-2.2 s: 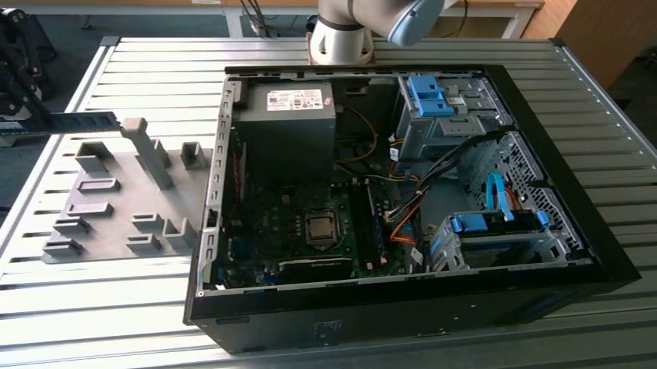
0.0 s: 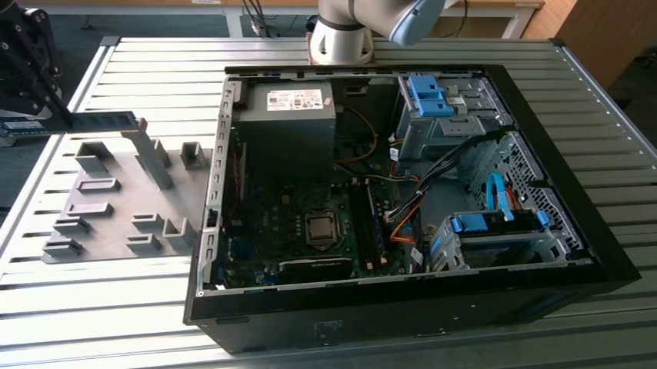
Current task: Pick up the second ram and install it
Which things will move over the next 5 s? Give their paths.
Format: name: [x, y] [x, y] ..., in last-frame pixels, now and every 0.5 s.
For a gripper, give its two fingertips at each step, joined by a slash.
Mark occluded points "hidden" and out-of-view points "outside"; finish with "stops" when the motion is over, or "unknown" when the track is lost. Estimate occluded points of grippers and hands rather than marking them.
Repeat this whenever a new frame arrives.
blue RAM stick: [67, 123] [70, 123] [73, 123] [75, 123] [76, 123] [81, 123] [89, 122] [99, 122] [107, 122] [118, 121] [129, 121]
gripper: [68, 134]/[67, 137] [71, 134]/[70, 137] [73, 134]/[72, 137] [75, 134]/[74, 137] [77, 134]/[76, 137] [80, 134]/[79, 137] [91, 133]/[89, 136] [101, 133]/[100, 136] [109, 133]/[108, 136] [118, 132]/[117, 135] [129, 132]/[128, 135]

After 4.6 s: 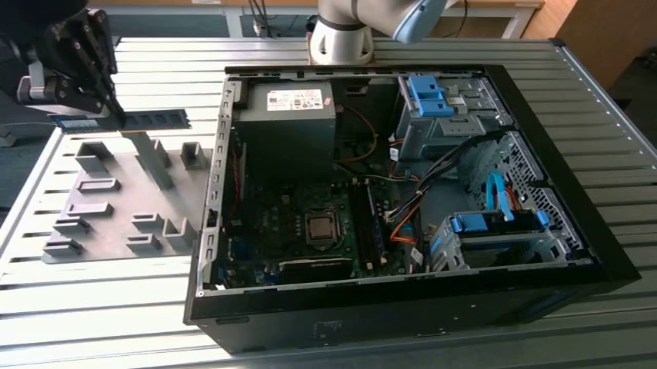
blue RAM stick: [120, 121] [131, 121] [141, 121] [149, 120] [161, 120] [171, 120] [180, 119] [187, 119] [196, 119] [208, 118] [220, 118]
gripper: [120, 132]/[119, 135] [131, 132]/[130, 135] [140, 132]/[140, 135] [150, 131]/[149, 134] [159, 131]/[159, 134] [169, 131]/[168, 133] [177, 130]/[177, 133] [186, 130]/[185, 133] [194, 130]/[193, 133] [205, 129]/[204, 132] [217, 129]/[217, 132]

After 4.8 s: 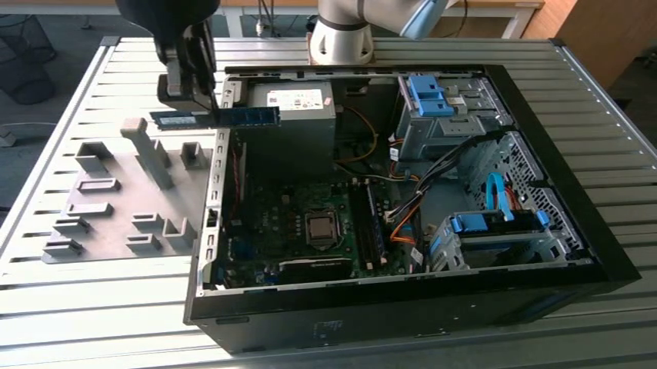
blue RAM stick: [216, 118] [227, 118] [239, 117] [251, 117] [263, 117] [274, 116] [286, 116] [298, 116] [310, 116] [319, 115] [325, 115]
gripper: [212, 129]/[212, 132] [225, 129]/[224, 131] [236, 128]/[235, 131] [247, 128]/[247, 131] [258, 127]/[258, 130] [269, 127]/[269, 130] [280, 127]/[280, 129] [292, 126]/[292, 129] [305, 126]/[305, 128] [316, 125]/[316, 128] [316, 125]/[317, 128]

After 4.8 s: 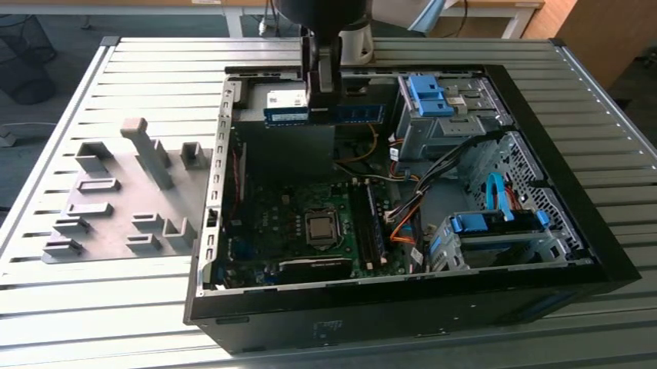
blue RAM stick: [324, 115] [325, 115] [325, 115] [325, 115] [325, 117] [325, 119] [325, 121] [325, 123] [325, 126] stops

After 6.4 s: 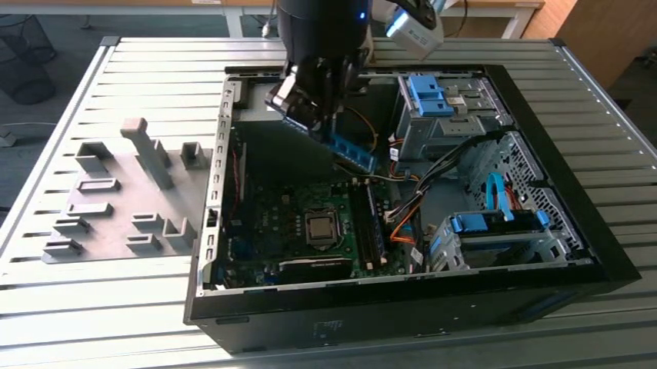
gripper: [320, 143]/[318, 145] [321, 145]/[318, 147] [321, 147]/[318, 149] [321, 149]/[318, 150] [321, 151]/[318, 153] stops

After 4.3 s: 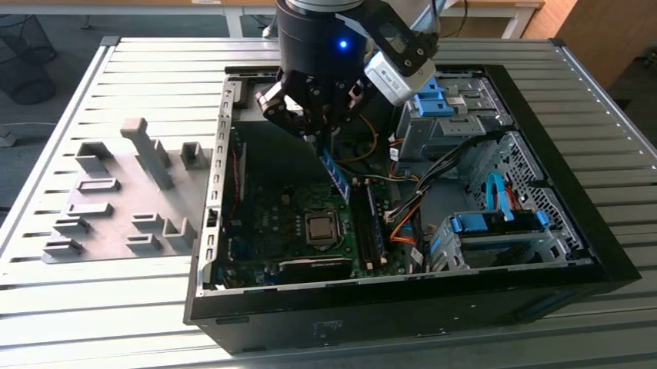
gripper: [321, 156]/[318, 157] [321, 156]/[318, 157] [321, 157]/[318, 158] [322, 158]/[318, 158] [321, 159]/[318, 160] [321, 161]/[318, 161] [321, 162]/[318, 162] [321, 162]/[318, 162] [321, 162]/[318, 162] [326, 162]/[322, 162] [335, 162]/[332, 162]

